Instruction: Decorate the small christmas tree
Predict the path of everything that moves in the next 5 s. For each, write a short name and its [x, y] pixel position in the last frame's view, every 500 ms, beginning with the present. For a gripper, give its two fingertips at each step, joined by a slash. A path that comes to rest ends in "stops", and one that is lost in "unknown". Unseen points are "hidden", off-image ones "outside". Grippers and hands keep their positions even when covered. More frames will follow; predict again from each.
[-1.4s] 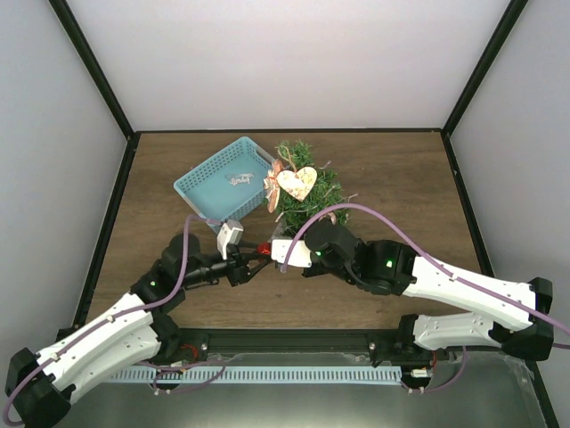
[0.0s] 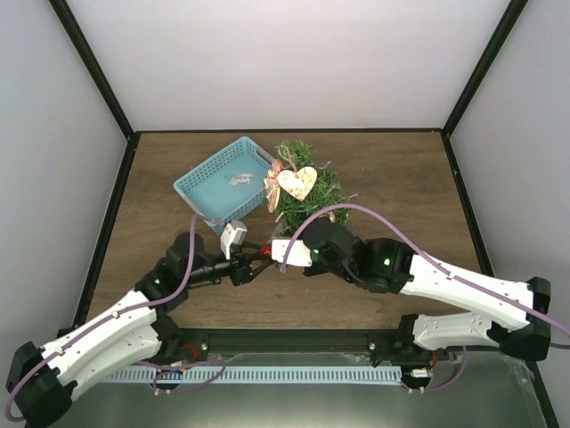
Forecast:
red bauble: [267, 253] [265, 254] [263, 254] [263, 252] [262, 250] [258, 243] [259, 243] [262, 246] [264, 249] [265, 251] [266, 254]
robot's left gripper: [267, 250]/[274, 259] [265, 250]/[273, 259] [263, 249]/[270, 258] [263, 248]/[268, 259] [263, 247]/[269, 258] [257, 237]/[263, 249] [260, 238]/[266, 250] [264, 246]/[270, 256] stops
robot's right gripper: [294, 237]/[294, 237] [291, 238]/[291, 238] [289, 235]/[289, 235] [290, 236]/[290, 236] [286, 238]/[286, 238] [280, 223]/[280, 223] [285, 229]/[285, 229] [291, 233]/[291, 233] [292, 235]/[292, 235] stops

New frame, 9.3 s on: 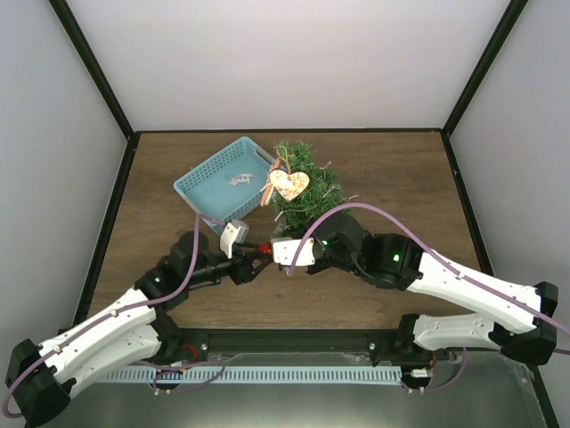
red bauble: [265, 251] [268, 254] [267, 262] [279, 260] stops
robot's left gripper: [264, 249]/[274, 258] [263, 248]/[275, 260] [261, 250]/[276, 264] [262, 251]/[276, 265] [254, 233]/[274, 249] [236, 218]/[264, 231] [232, 218]/[260, 231] [227, 221]/[255, 236] [224, 222]/[252, 238] stops
robot's right gripper: [290, 239]/[290, 232] [293, 241]/[293, 233] [298, 245]/[299, 234] [301, 244]/[304, 231] [328, 229]/[337, 218] [346, 231]/[352, 227] [342, 233]/[345, 232] [333, 232]/[334, 234] [338, 228]/[339, 231] [337, 223]/[338, 227] [335, 222]/[336, 227]

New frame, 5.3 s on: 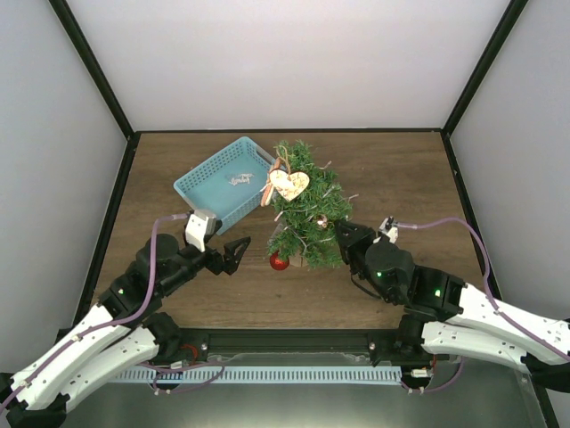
small gold bauble: [322, 220] [322, 220] [322, 220] [331, 221] [336, 222] [328, 223] [323, 224] [323, 224] [326, 225] stops
robot's left gripper: [223, 223]/[251, 239] [223, 223]/[251, 240] [224, 223]/[252, 240] [224, 223]/[252, 241] [225, 223]/[252, 241] [225, 223]/[252, 240] [227, 224]/[254, 242] [229, 225]/[256, 243] [230, 225]/[256, 244] [231, 225]/[257, 244] [254, 213]/[269, 229]
robot's right gripper: [337, 221]/[338, 226] [335, 219]/[337, 224] [338, 217]/[338, 217] [345, 206]/[345, 206] [341, 195]/[341, 195] [336, 195]/[336, 195] [331, 199]/[331, 199] [324, 203]/[324, 203] [331, 199]/[331, 199] [333, 196]/[333, 196] [328, 200]/[328, 200]

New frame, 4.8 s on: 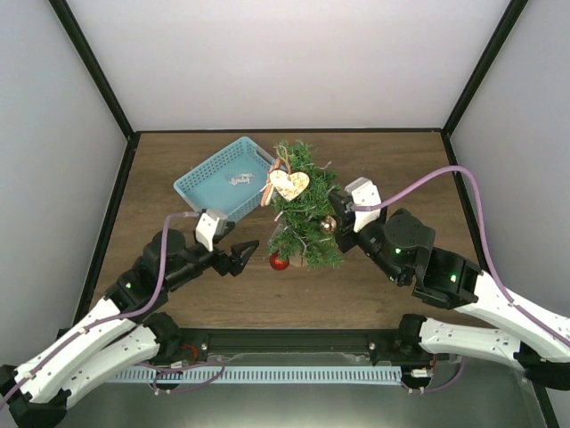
small gold bauble: [328, 224] [327, 228] [327, 238] [325, 243] [323, 244] [324, 243] [322, 248] [317, 254] [308, 254] [309, 258] [312, 262]
robot's left gripper: [237, 225]/[260, 243] [274, 207]/[280, 218] [304, 209]/[305, 221] [319, 224]/[318, 235] [323, 226]/[322, 237] [326, 234]/[326, 235] [318, 230]/[318, 232] [312, 239]/[313, 241] [311, 238]/[312, 250] [314, 248]/[314, 252] [314, 249]/[314, 255]
robot's right gripper: [331, 196]/[331, 196] [330, 204]/[330, 204] [330, 213]/[330, 213] [328, 220]/[328, 220] [327, 222]/[327, 222] [326, 221]/[326, 221] [326, 226]/[326, 226] [321, 234]/[321, 234] [317, 237]/[317, 237] [311, 239]/[311, 239] [312, 239]/[312, 239]

